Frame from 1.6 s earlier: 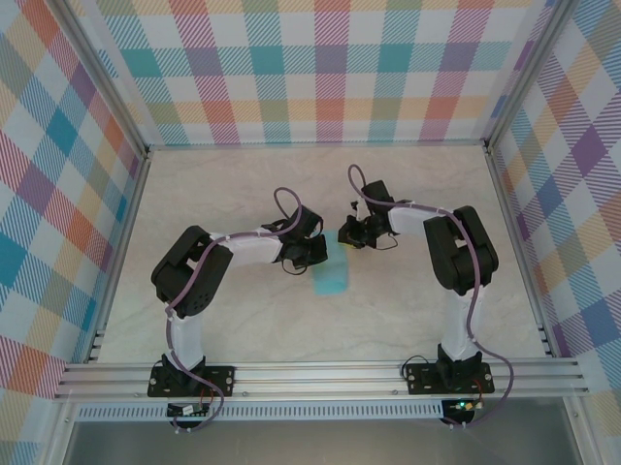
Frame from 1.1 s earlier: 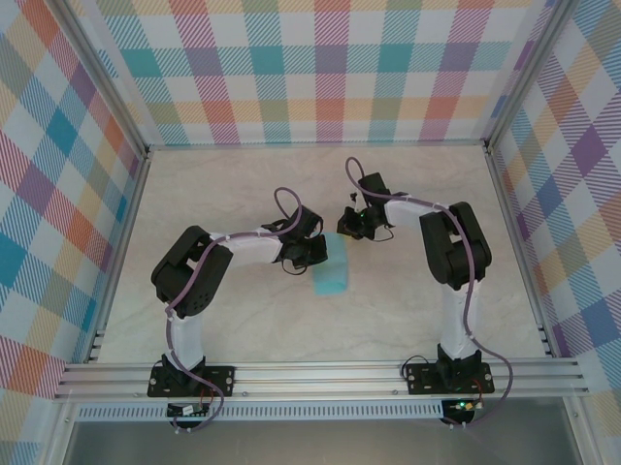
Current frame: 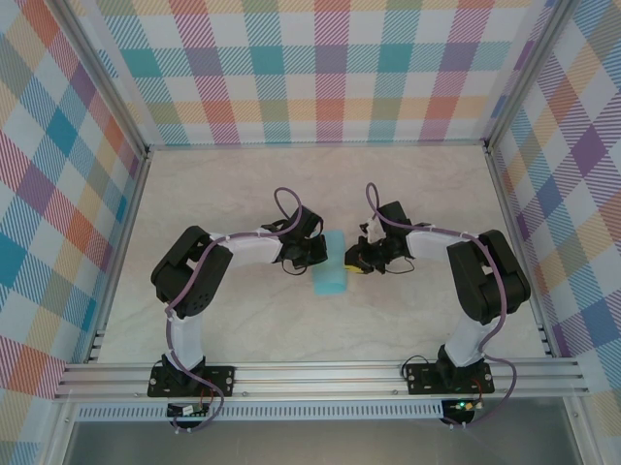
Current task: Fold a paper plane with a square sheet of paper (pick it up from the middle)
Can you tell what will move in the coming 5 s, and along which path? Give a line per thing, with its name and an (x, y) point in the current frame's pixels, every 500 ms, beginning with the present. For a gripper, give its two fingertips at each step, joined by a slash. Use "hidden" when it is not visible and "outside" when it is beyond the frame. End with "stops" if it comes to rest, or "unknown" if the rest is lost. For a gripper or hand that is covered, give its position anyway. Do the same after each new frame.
light blue folded paper: (329, 263) (328, 262) (328, 262) (328, 262) (328, 262) (319, 264) stops
robot's left gripper: (322, 257)/(322, 257) (321, 257)/(322, 257) (321, 257)/(322, 257) (321, 257)/(321, 257) (321, 257)/(321, 257) (304, 264)/(305, 264) (317, 246)/(322, 244) (321, 245)/(323, 244) (322, 240)/(323, 240) (317, 236)/(318, 236) (319, 228)/(320, 227)
robot's right gripper: (343, 266)/(344, 267) (341, 273)/(343, 274) (341, 282)/(343, 283) (341, 286)/(343, 287) (345, 295)/(348, 296) (342, 270)/(345, 271) (332, 267)/(335, 268) stops

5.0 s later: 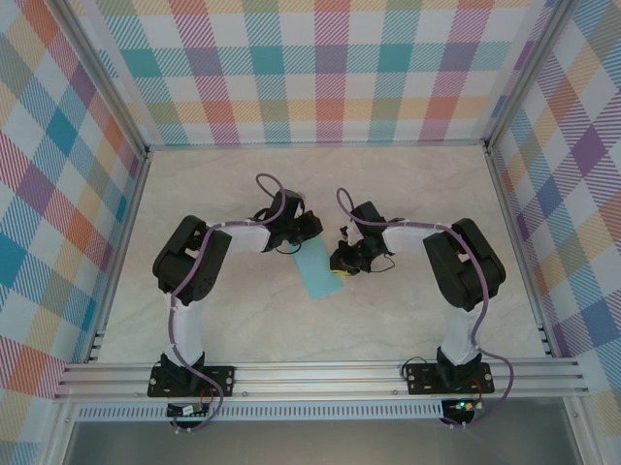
robot's left gripper: (318, 228)/(320, 227) (319, 231)/(319, 230) (319, 231)/(319, 231) (319, 230)/(319, 230) (319, 231)/(319, 230) (319, 231)/(319, 231) (319, 231)/(319, 231) (319, 232)/(320, 231) (331, 244)/(335, 242) (329, 254)/(332, 253) (327, 251)/(329, 250)
robot's right gripper: (330, 271)/(333, 272) (330, 271)/(333, 272) (320, 248)/(322, 248) (320, 252)/(322, 253) (335, 280)/(337, 281) (331, 259)/(333, 260) (326, 260)/(328, 261) (336, 278)/(338, 279) stops

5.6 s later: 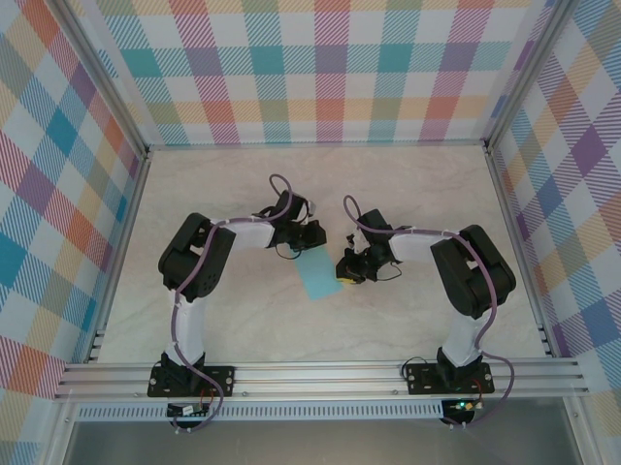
robot's left gripper: (322, 240)/(324, 240) (299, 221)/(302, 219) (271, 226)/(282, 221) (250, 258)/(267, 247) (244, 268)/(264, 255) (256, 278)/(276, 266) (272, 283)/(292, 271) (285, 291)/(305, 280) (294, 291)/(310, 283) (293, 292)/(312, 283) (297, 291)/(316, 284)
robot's right gripper: (338, 282)/(340, 283) (337, 281)/(340, 282) (332, 260)/(342, 262) (326, 283)/(338, 283) (306, 295)/(319, 295) (309, 257)/(322, 258) (312, 251)/(325, 251) stops

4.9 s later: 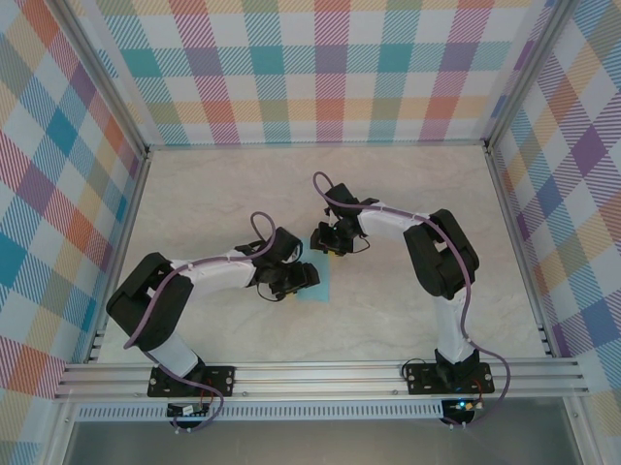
robot's left gripper: (297, 291)/(315, 284) (295, 289)/(313, 284) (291, 289)/(310, 284) (295, 291)/(313, 286) (298, 289)/(316, 284) (297, 287)/(314, 282) (261, 281)/(279, 271) (236, 288)/(254, 273) (236, 290)/(255, 274) (238, 291)/(256, 275) (246, 287)/(264, 272)
robot's right gripper: (315, 250)/(326, 253) (315, 250)/(326, 253) (315, 250)/(325, 253) (315, 250)/(325, 253) (314, 250)/(325, 253) (314, 250)/(325, 253) (309, 257)/(325, 255) (296, 280)/(321, 267) (300, 284)/(324, 269) (302, 281)/(320, 271) (302, 278)/(320, 271)

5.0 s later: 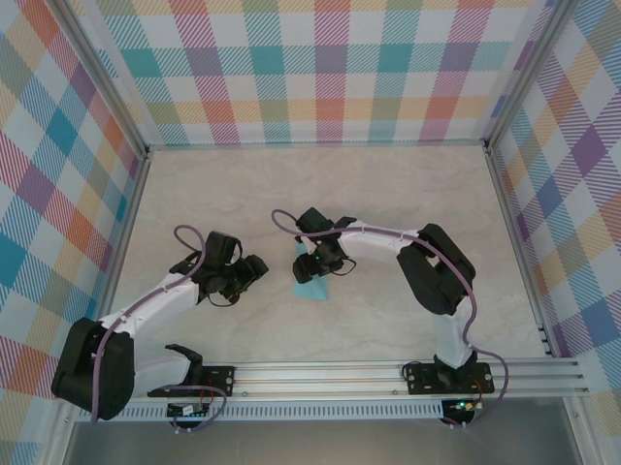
robot's left gripper: (246, 287)/(263, 272) (253, 285)/(270, 270) (254, 285)/(271, 270) (254, 285)/(271, 270) (254, 286)/(271, 271) (257, 286)/(274, 271) (280, 282)/(293, 273) (289, 285)/(302, 278) (288, 288)/(302, 281) (292, 287)/(302, 282) (293, 284)/(302, 280)

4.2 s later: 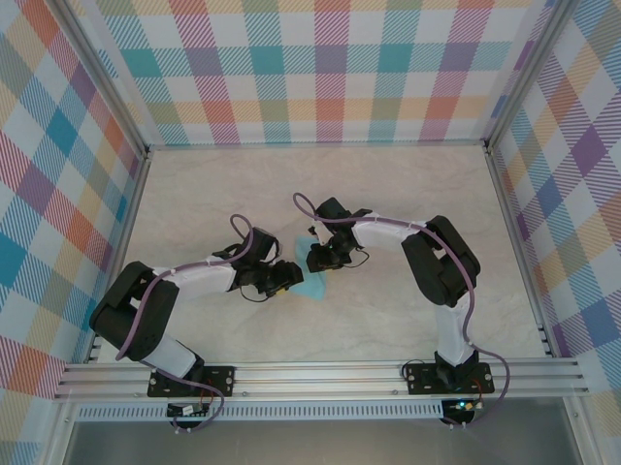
robot's left gripper: (289, 287)/(302, 281) (292, 287)/(301, 282) (294, 285)/(303, 281) (296, 281)/(305, 277) (294, 284)/(295, 283) (292, 284)/(294, 283) (303, 275)/(313, 269) (302, 274)/(315, 266) (303, 275)/(314, 268) (309, 272)/(322, 263) (309, 271)/(323, 261)
robot's right gripper: (312, 272)/(319, 271) (311, 272)/(319, 271) (311, 272)/(319, 271) (309, 271)/(319, 271) (310, 267)/(320, 268) (313, 255)/(322, 255) stops

